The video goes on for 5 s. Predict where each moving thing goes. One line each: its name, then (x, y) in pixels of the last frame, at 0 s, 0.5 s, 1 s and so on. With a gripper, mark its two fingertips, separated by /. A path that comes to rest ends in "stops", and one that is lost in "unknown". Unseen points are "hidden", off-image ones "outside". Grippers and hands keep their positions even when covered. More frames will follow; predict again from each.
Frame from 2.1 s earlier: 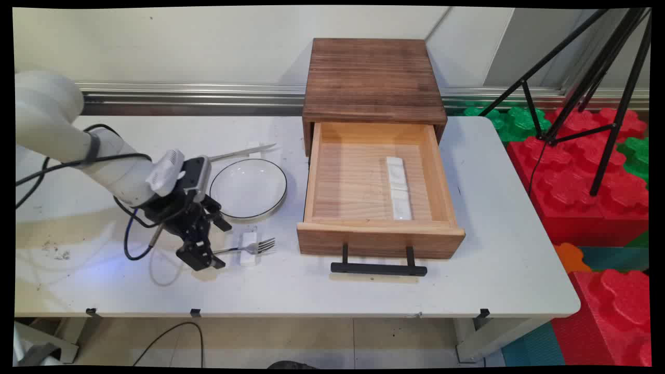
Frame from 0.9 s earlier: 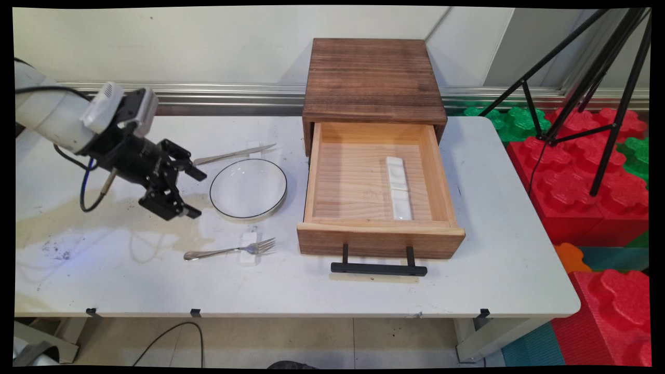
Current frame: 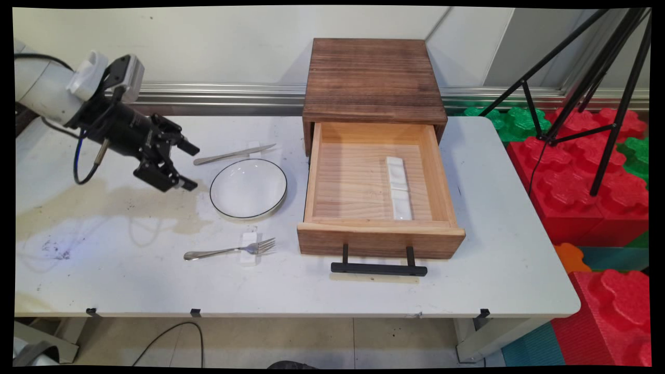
silver table knife: (235, 154) (235, 154) (235, 154) (235, 154) (235, 154) (235, 154) (235, 154) (234, 153) (231, 149) (224, 140) (218, 119)
black robot gripper: (195, 187)/(198, 151) (202, 163)/(201, 130) (207, 149)/(205, 119) (217, 146)/(216, 118) (229, 151)/(229, 124) (235, 156)/(236, 130) (238, 159)/(239, 137) (238, 158)/(239, 145) (235, 153)/(236, 146) (229, 143)/(231, 136) (223, 123)/(225, 116)

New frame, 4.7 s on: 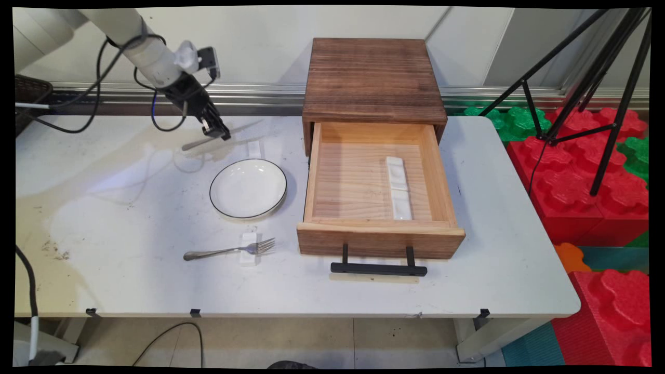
silver table knife: (221, 135) (216, 111) (229, 94) (242, 77) (271, 74) (311, 87) (348, 102) (368, 117) (378, 134) (377, 147) (374, 157)
black robot gripper: (226, 138)/(229, 132) (221, 115)/(223, 109) (233, 99)/(235, 92) (246, 84)/(248, 76) (274, 81)/(277, 74) (312, 95)/(315, 86) (349, 109)/(352, 101) (369, 125)/(372, 117) (379, 141)/(381, 133) (377, 153)/(379, 146) (375, 163)/(377, 156)

